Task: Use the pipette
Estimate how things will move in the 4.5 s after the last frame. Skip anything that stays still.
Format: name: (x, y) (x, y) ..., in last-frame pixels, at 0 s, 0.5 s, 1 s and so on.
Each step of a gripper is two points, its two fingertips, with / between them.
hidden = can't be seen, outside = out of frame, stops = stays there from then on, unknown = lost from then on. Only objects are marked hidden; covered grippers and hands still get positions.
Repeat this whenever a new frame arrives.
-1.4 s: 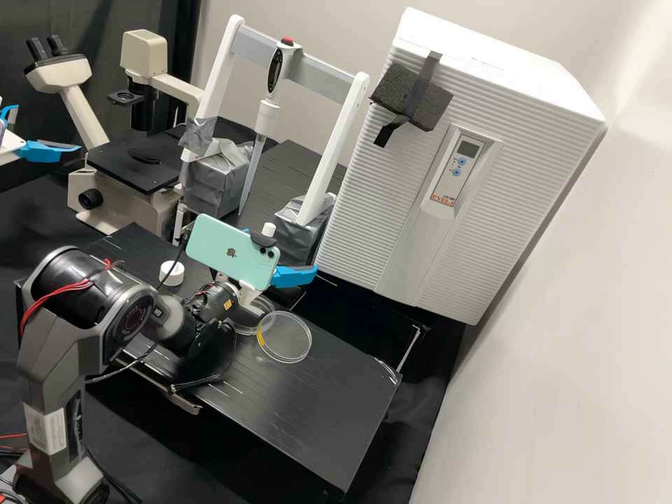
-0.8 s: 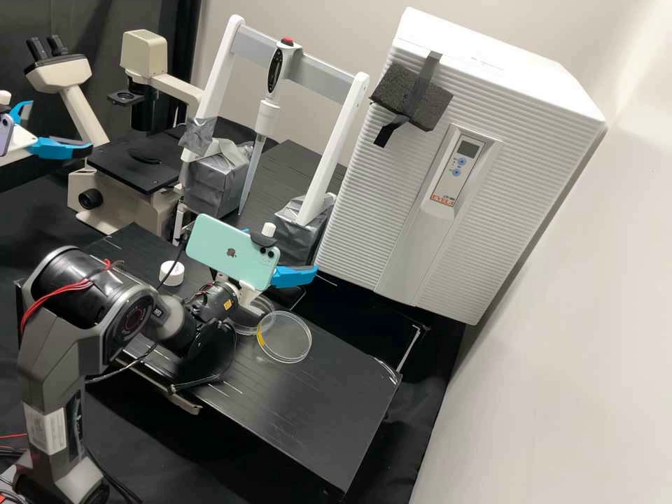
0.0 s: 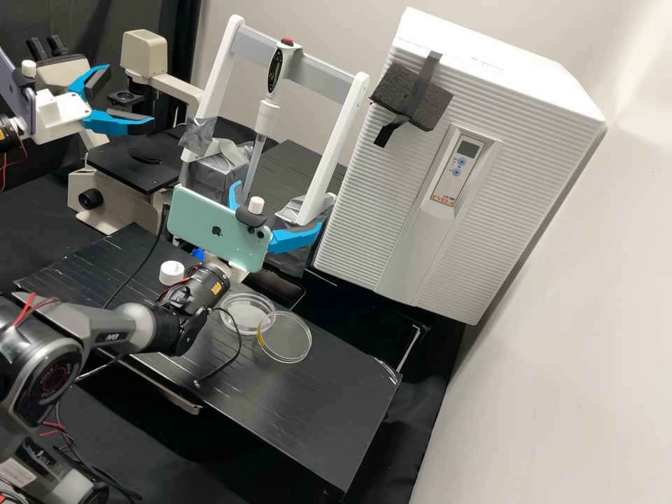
robot's left gripper: (136, 123)/(94, 73) (136, 129)/(107, 88) (135, 133)/(108, 92) (121, 116)/(88, 76) (119, 113)/(86, 74) (119, 113)/(86, 74) (119, 115)/(86, 77) (118, 117)/(85, 79) (114, 113)/(80, 76) (113, 111)/(78, 76)
robot's right gripper: (318, 229)/(244, 188) (306, 172)/(227, 130) (296, 115)/(207, 73) (307, 110)/(226, 76) (309, 116)/(238, 90) (292, 107)/(272, 100) (292, 107)/(272, 100) (292, 107)/(272, 100) (289, 106)/(270, 99) (284, 104)/(264, 97)

